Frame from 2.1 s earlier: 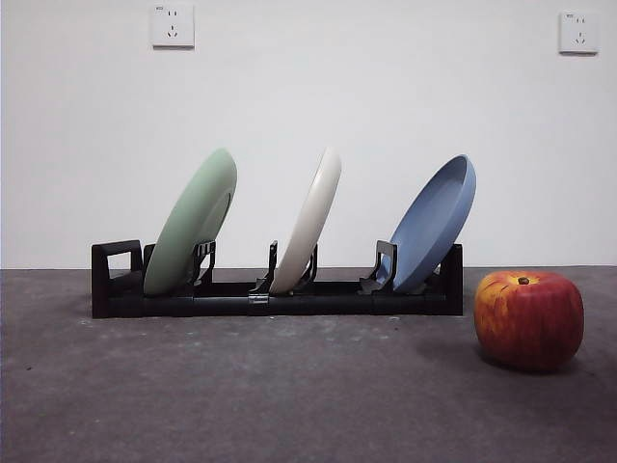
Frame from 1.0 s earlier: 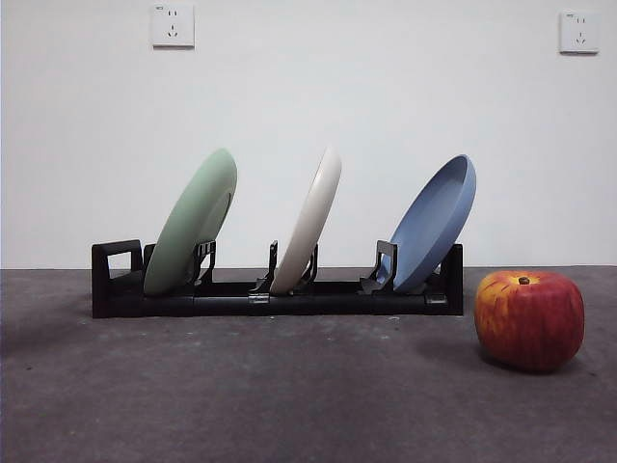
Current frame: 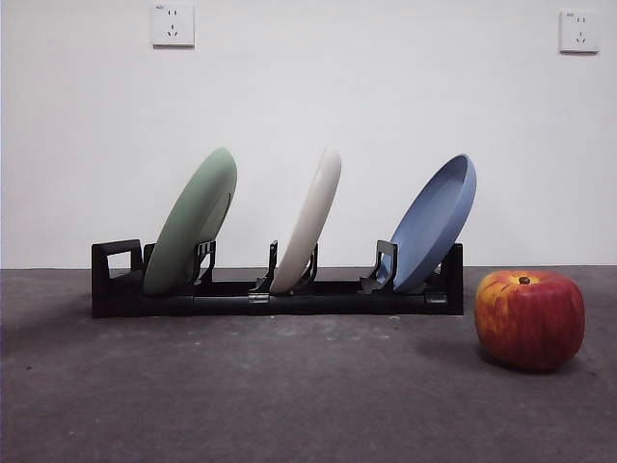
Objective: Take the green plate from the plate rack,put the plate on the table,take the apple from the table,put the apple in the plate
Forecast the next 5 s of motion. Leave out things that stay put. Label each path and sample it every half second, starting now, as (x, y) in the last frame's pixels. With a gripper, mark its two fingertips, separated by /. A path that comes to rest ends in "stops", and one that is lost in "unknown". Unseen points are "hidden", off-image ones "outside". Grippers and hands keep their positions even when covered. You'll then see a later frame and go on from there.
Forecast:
green plate: (191, 222) (191, 222) (191, 222) (191, 222) (196, 214) (212, 141) (214, 11) (96, 24) (139, 126) (203, 283) (224, 339)
left gripper: outside (155, 63)/(207, 36) (190, 129)/(241, 115) (199, 163)/(240, 155) (227, 152)/(236, 151) (242, 133)/(250, 134) outside outside outside (316, 331)/(323, 333) (310, 320)/(348, 327)

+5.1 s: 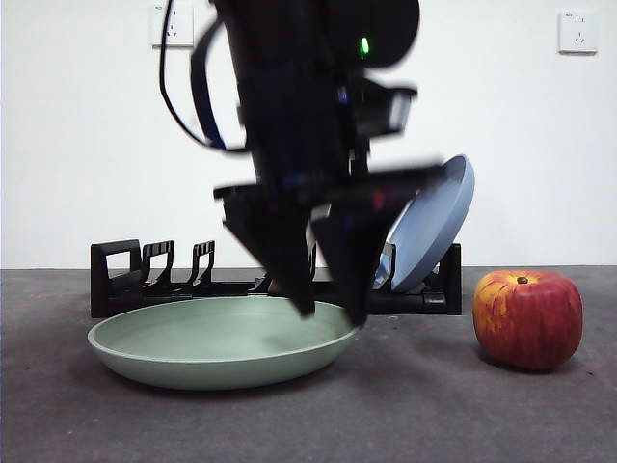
red apple: (528, 320) (528, 320) (528, 320) (528, 320) (528, 320) (526, 316) (456, 252) (300, 187) (235, 263) (242, 305) (242, 305)
right gripper: outside outside outside (536, 154)/(615, 176) (476, 258)/(587, 275) (466, 300)/(575, 305) (413, 238)/(503, 246) (261, 170)/(342, 190) (192, 259)/(279, 258) (200, 305)/(284, 295) (195, 283)/(285, 278)

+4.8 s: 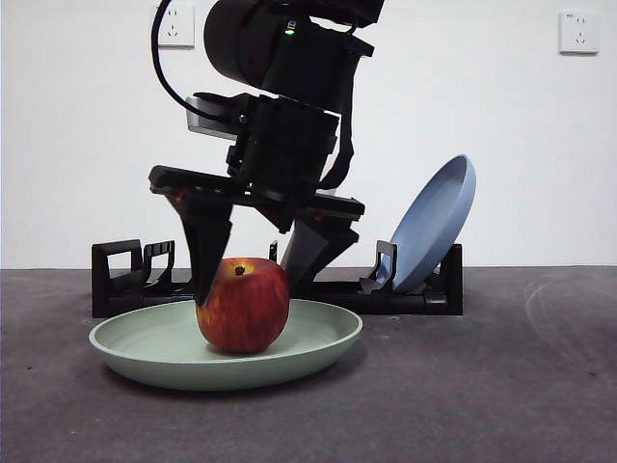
right gripper: (200, 306)/(285, 296) (191, 254)/(285, 256) (206, 150)/(299, 167) (261, 38)/(352, 74) outside outside outside outside outside outside outside

